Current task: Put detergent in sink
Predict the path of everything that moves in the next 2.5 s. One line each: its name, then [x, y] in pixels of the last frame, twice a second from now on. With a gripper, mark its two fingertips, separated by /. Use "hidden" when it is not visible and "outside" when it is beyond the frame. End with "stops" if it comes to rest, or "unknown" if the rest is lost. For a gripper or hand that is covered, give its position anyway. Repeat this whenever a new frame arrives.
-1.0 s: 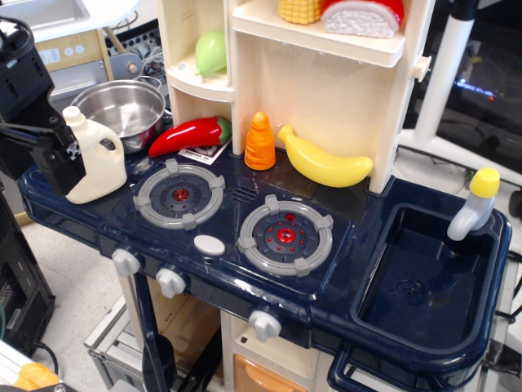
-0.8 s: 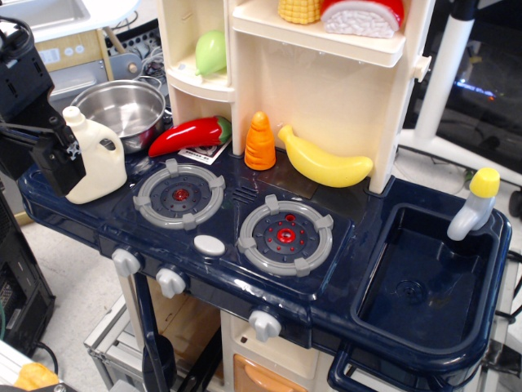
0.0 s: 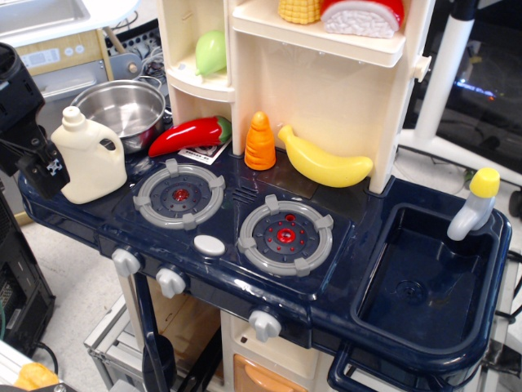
cream detergent bottle: [90, 158] [89, 158] [96, 160] [190, 177] [283, 194] [376, 211]
black robot gripper: [57, 191]/[20, 170] [82, 180]/[47, 162] [104, 170]/[72, 154] [201, 185]/[164, 171] [298, 200]/[255, 188] [395, 216]/[347, 206]

